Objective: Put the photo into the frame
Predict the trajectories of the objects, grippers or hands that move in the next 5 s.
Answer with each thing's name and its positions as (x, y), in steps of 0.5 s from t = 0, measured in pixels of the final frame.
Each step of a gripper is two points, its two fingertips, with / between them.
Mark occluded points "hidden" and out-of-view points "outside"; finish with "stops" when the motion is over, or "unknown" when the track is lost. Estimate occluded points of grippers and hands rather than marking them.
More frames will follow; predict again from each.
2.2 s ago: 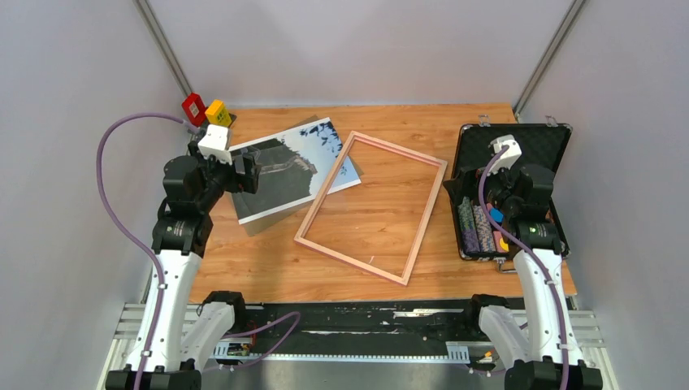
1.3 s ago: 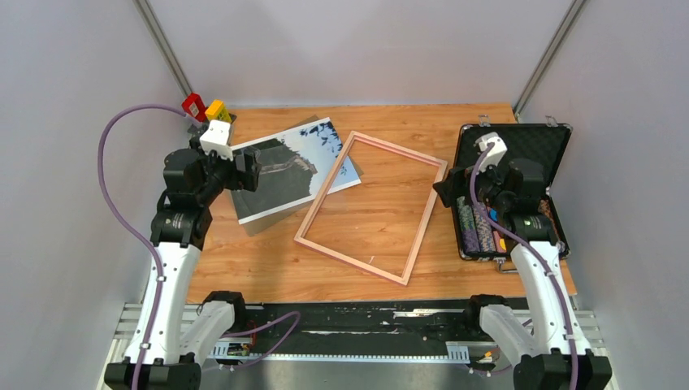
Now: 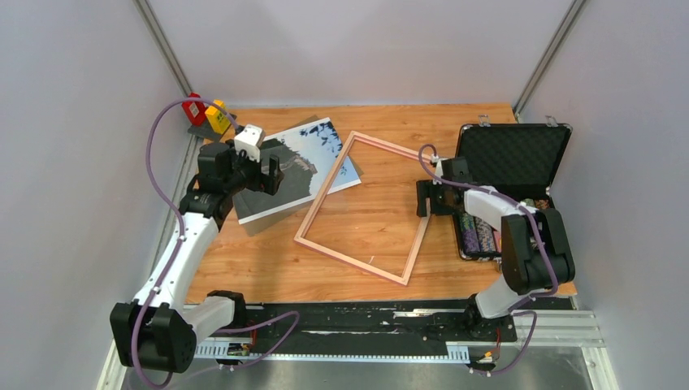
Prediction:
wooden picture frame: (375, 204) (375, 201) (388, 212) (389, 213) (389, 213) (390, 213) stops
robot's left gripper: (256, 163)/(284, 174) (256, 162)/(284, 173) (254, 162)/(282, 173) (240, 163)/(270, 171) (225, 151)/(254, 156) (238, 148)/(263, 152) (241, 148)/(266, 151) (242, 150)/(267, 153) (246, 139)/(269, 141) (250, 136)/(272, 136) (248, 144)/(271, 143)
robot's right gripper: (418, 213)/(440, 211) (426, 199)/(432, 199) (433, 197)/(445, 194) (411, 181)/(438, 173) (334, 186)/(352, 164) (312, 219)/(321, 194) (323, 213)/(334, 189) stops

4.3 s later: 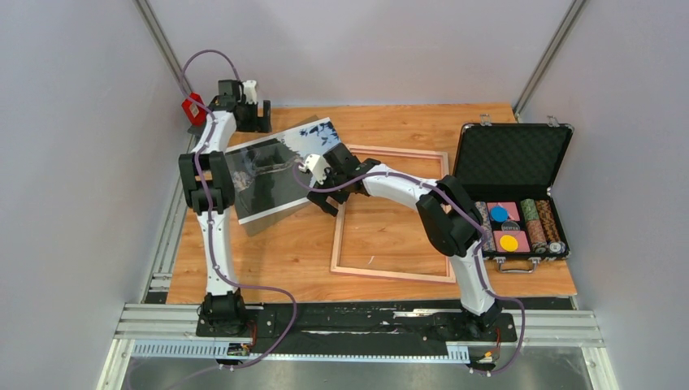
landscape photo: (286, 169) (284, 174) (282, 178) (279, 185) (276, 191) stops
brown backing board: (283, 172) (282, 176) (281, 179) (278, 184) (275, 190) stops
clear plastic sheet: (285, 171) (284, 175) (282, 179) (279, 185) (276, 191) stops
robot's left gripper: (247, 129)/(270, 130) (250, 138)/(273, 137) (242, 153)/(265, 152) (224, 174)/(247, 171) (212, 194)/(236, 190) (199, 200)/(225, 193) (200, 177)/(226, 172) (230, 172)/(253, 171) (240, 175)/(261, 173) (246, 166)/(266, 166) (251, 166)/(271, 167)
robot's right gripper: (327, 210)/(339, 186) (326, 211)/(339, 188) (325, 214)/(337, 190) (324, 215)/(336, 191) (318, 210)/(329, 186) (309, 201)/(319, 177) (322, 238)/(328, 210) (321, 239)/(327, 210) (316, 227)/(322, 199) stops

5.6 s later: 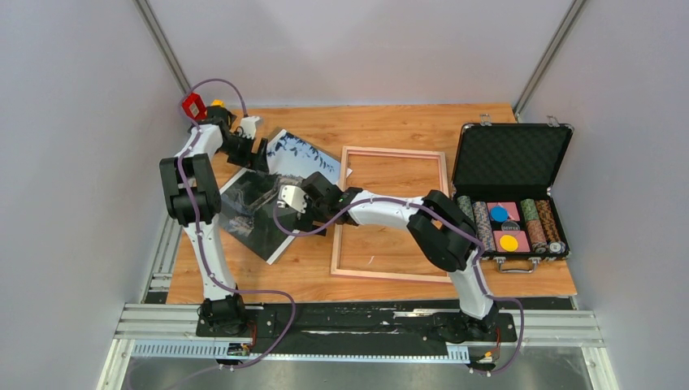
robot's left gripper: (251, 167)/(269, 172) (250, 169)/(265, 176) (233, 178)/(249, 183) (228, 185)/(245, 188) (222, 191)/(240, 191) (221, 197)/(240, 197) (221, 205)/(241, 203) (218, 204)/(240, 201) (218, 203)/(240, 201) (217, 200)/(239, 198) (219, 198)/(241, 195)
robot's right gripper: (315, 225)/(321, 197) (314, 223)/(320, 195) (314, 210)/(320, 182) (314, 190)/(322, 163) (327, 203)/(336, 176) (325, 216)/(339, 192) (321, 201)/(342, 190) (305, 206)/(324, 206) (301, 227)/(322, 230) (298, 226)/(320, 230) (304, 211)/(325, 216)

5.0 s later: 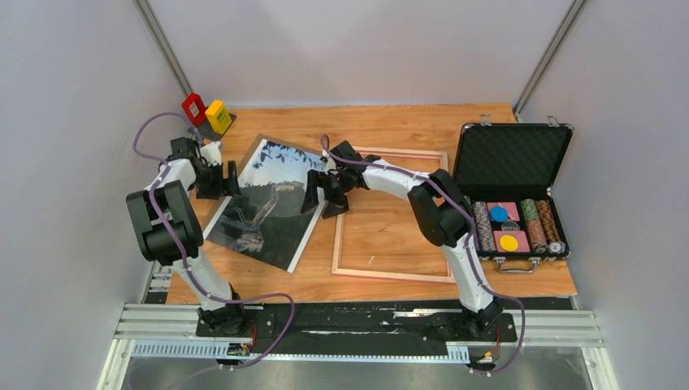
clear plastic sheet: (273, 200) (273, 200) (272, 199) (273, 198) (276, 198) (277, 198) (279, 198) (280, 198) (281, 198) (283, 197) (290, 190)
robot's left gripper: (219, 197)/(241, 195) (225, 189)/(246, 186) (228, 188)/(247, 186) (231, 189)/(248, 186) (234, 190)/(250, 188) (235, 191)/(251, 189) (235, 191)/(252, 189) (237, 194)/(253, 191) (242, 199)/(257, 195) stops
robot's right gripper: (304, 211)/(325, 216) (304, 205)/(324, 211) (303, 200)/(323, 207) (308, 193)/(326, 201) (314, 187)/(329, 197) (317, 188)/(328, 198) (319, 191)/(326, 199) (318, 188)/(324, 196) (317, 185)/(323, 192) (319, 181)/(320, 182) (331, 181)/(331, 181)

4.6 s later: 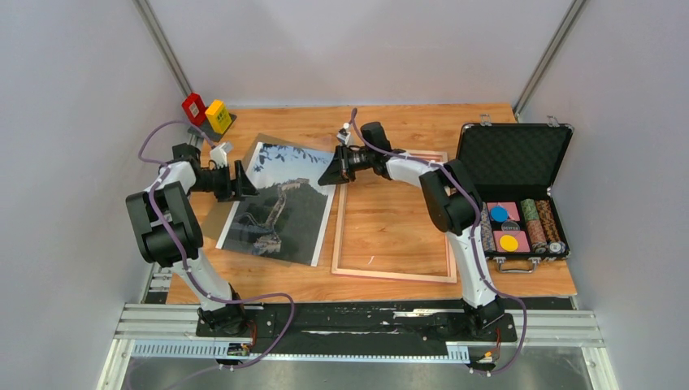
clear plastic sheet: (283, 196) (291, 189) (299, 183) (307, 176) (312, 166) (317, 156) (323, 155) (327, 160) (328, 166) (329, 167) (335, 171)
robot's left gripper: (246, 198)/(261, 194) (245, 193)/(261, 189) (252, 183)/(267, 181) (261, 178)/(273, 178) (270, 178)/(279, 177) (281, 174)/(287, 174) (290, 175)/(293, 174) (289, 169)/(291, 169) (292, 171)/(292, 171) (292, 167)/(292, 167) (301, 172)/(301, 172)
robot's right gripper: (319, 181)/(320, 182) (334, 181)/(335, 181) (343, 164)/(344, 164) (350, 154)/(350, 155) (356, 148)/(356, 148) (359, 144)/(359, 144) (365, 141)/(365, 141) (372, 140)/(373, 141) (373, 144)/(374, 144) (374, 147)/(377, 150) (384, 149)/(394, 155)

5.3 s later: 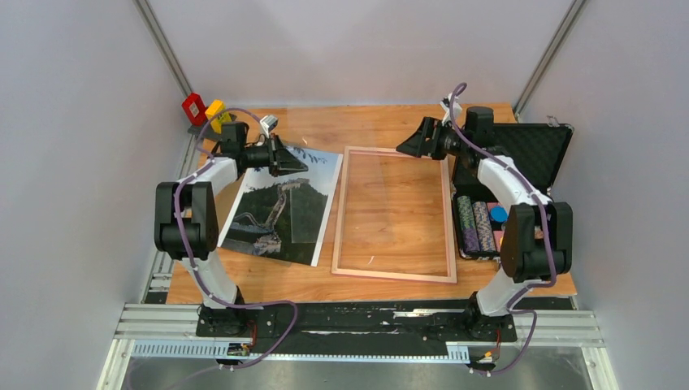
wooden picture frame: (393, 213) (393, 213) (393, 213) (390, 213) (386, 213) (380, 214) (376, 214) (376, 214) (376, 213) (377, 210) (377, 206)
landscape photo: (283, 201) (283, 201) (283, 201) (282, 201) (279, 201) (277, 199) (274, 198) (274, 198) (273, 199) (270, 199) (267, 199)
clear plastic sheet: (339, 172) (341, 168) (299, 140) (270, 123) (258, 119) (258, 125) (264, 131) (297, 139) (317, 146) (326, 154) (336, 158)
robot's left gripper: (309, 168)/(309, 168) (310, 162)/(310, 162) (273, 136)/(273, 136) (239, 126)/(239, 126) (224, 127)/(224, 127) (225, 132)/(225, 132) (235, 135)/(235, 135) (271, 146)/(271, 146) (286, 154)/(286, 154) (294, 157)/(294, 157) (308, 159)/(308, 159)
robot's right gripper: (397, 148)/(414, 149) (408, 171)/(429, 167) (385, 190)/(403, 179) (347, 204)/(361, 188) (338, 197)/(350, 182) (329, 202)/(338, 185) (356, 191)/(373, 174) (405, 209)/(427, 200) (420, 213)/(440, 210) (426, 204)/(431, 203) (418, 189)/(433, 189)

